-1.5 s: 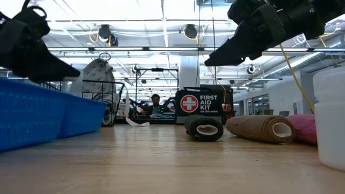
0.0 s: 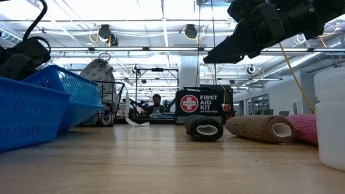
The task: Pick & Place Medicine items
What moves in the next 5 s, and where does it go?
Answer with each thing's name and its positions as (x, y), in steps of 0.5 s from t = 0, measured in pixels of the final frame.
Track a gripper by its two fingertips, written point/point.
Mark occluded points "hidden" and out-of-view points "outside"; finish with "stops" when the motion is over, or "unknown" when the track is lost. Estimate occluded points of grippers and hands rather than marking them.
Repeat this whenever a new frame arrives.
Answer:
blue plastic basket: (59, 99) (66, 105) (72, 111) (77, 115) stops
white medicine bottle with yellow label: hidden hidden hidden hidden hidden hidden hidden hidden hidden (312, 98) (262, 86)
robot's left gripper: (74, 109)/(74, 105) (81, 101)/(82, 97) (89, 110)/(91, 106) (105, 71)/(105, 65) (98, 11)/(95, 1) (100, 22)/(101, 11) (102, 26)/(103, 10) (102, 28)/(105, 12) (102, 28)/(105, 11) (118, 1)/outside (170, 31)/(171, 19)
robot's right gripper: (208, 61)/(205, 65) (208, 61)/(205, 65) (208, 61)/(205, 65) (208, 61)/(205, 66) (278, 10)/(261, 23) outside/(342, 50) outside outside outside (308, 97)/(297, 98) (245, 78)/(241, 80)

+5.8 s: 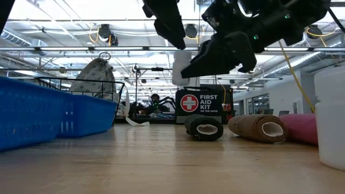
white medicine bottle with yellow label: (182, 68) (183, 70) (181, 69) (175, 66) (170, 63) (169, 65) (170, 67) (170, 66) (170, 59) (170, 52) (170, 46)
robot's left gripper: (185, 51)/(185, 39) (179, 54)/(176, 46) (178, 54)/(171, 45) (171, 58)/(167, 49) (175, 61)/(171, 53) (175, 61)/(171, 54) (177, 54)/(173, 46) (177, 56)/(172, 48) (176, 54)/(170, 46) (176, 45)/(169, 38) (179, 41)/(173, 31)
robot's right gripper: (181, 81)/(180, 79) (182, 82)/(180, 81) (184, 85)/(180, 83) (175, 81)/(173, 79) (168, 76)/(166, 75) (169, 78)/(166, 77) (169, 79)/(167, 78) (171, 82)/(168, 81) (171, 79)/(168, 78) (170, 65)/(166, 65) (168, 62)/(165, 63)

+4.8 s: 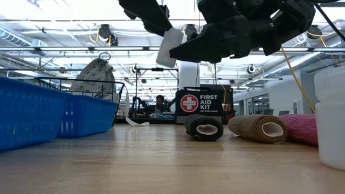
white medicine bottle with yellow label: (170, 47) (171, 45) (171, 42) (172, 41) hidden hidden hidden (221, 82) (200, 50) (193, 35) (193, 36)
robot's left gripper: (179, 40)/(172, 30) (178, 40)/(175, 35) (179, 40)/(177, 36) (167, 7)/(167, 7) (152, 21)/(151, 20) (158, 36)/(158, 36) (160, 36)/(159, 35) (172, 24)/(173, 22) (175, 20)/(176, 2) (182, 43)/(185, 24) (188, 40)/(190, 22)
robot's right gripper: (169, 61)/(165, 61) (168, 63)/(166, 63) (169, 63)/(166, 64) (169, 62)/(165, 64) (197, 78)/(194, 77) (256, 109)/(260, 105) (267, 131)/(271, 131) (237, 106)/(238, 108) (198, 52)/(196, 56) (190, 44)/(189, 49) (193, 50)/(191, 55)

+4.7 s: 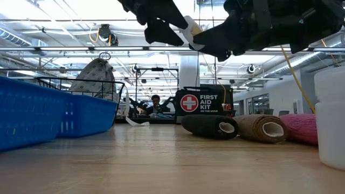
white medicine bottle with yellow label: (193, 33) (193, 37) (193, 40) (187, 42) (140, 47) (110, 77) hidden hidden hidden hidden hidden
robot's left gripper: (185, 44)/(188, 26) (190, 37)/(192, 18) (193, 38)/(194, 26) (193, 36)/(194, 27) (131, 44)/(132, 39) (94, 67)/(95, 64) (95, 101)/(95, 102) (100, 105)/(99, 105) (104, 89)/(104, 86) (142, 25)/(144, 10) (156, 17)/outside
robot's right gripper: (192, 47)/(190, 52) (193, 50)/(191, 55) (194, 53)/(192, 58) (194, 54)/(192, 59) (195, 48)/(192, 55) (196, 52)/(193, 58) (196, 52)/(193, 58) (196, 54)/(194, 60) (203, 54)/(199, 59) (316, 47)/(295, 58) outside

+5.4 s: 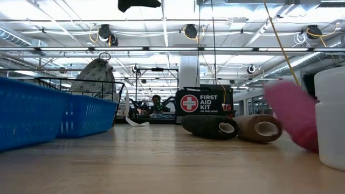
plain white medicine bottle: (341, 119) (342, 119) (331, 113) (313, 86) (284, 67) (212, 76) (208, 76) (206, 75) (206, 74) (206, 74) (183, 60)
pink bandage roll: (299, 116) (283, 114) (278, 113) (280, 115) (287, 117) (318, 124) hidden hidden hidden (344, 124) hidden
robot's left gripper: (163, 6)/outside (166, 10)/outside (171, 15)/outside (172, 22)/(182, 1) (177, 12)/outside (185, 33)/(188, 13) (203, 62)/(207, 52) (203, 74)/(207, 63) (207, 74)/(212, 62) (208, 73)/(211, 63) (198, 54)/(200, 47)
robot's right gripper: outside/(329, 155) outside/(311, 179) outside/(296, 169) (329, 170)/(297, 161) (274, 99)/(257, 103) (213, 99)/(211, 101) (207, 99)/(205, 101) (207, 97)/(204, 98) (206, 96)/(204, 98) (206, 96)/(204, 98) (209, 95)/(205, 100)

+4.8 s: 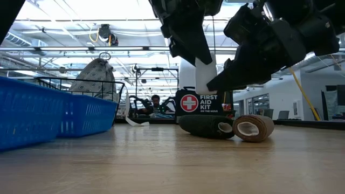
plain white medicine bottle: (206, 74) (148, 38) (122, 64) (95, 89) (84, 100) hidden hidden hidden hidden hidden hidden
pink bandage roll: hidden (344, 123) (344, 123) (344, 123) (344, 123) (344, 123) (344, 123) (344, 123) (344, 123) (313, 119) (283, 115)
robot's left gripper: (208, 69)/(210, 63) (154, 38)/(155, 31) (92, 76)/(94, 72) (88, 94)/(91, 90) (87, 102)/(89, 98) (87, 104)/(92, 95) (107, 47)/(102, 19) outside (118, 16)/(121, 3) (128, 16)/(133, 3) (131, 10)/outside
robot's right gripper: (206, 96)/(204, 98) (215, 92)/(210, 99) (215, 92)/(210, 99) (214, 90)/(209, 97) (214, 90)/(209, 97) (214, 89)/(210, 98) (233, 48)/(223, 65) (313, 27)/(298, 53) outside outside (291, 123)/(295, 124)

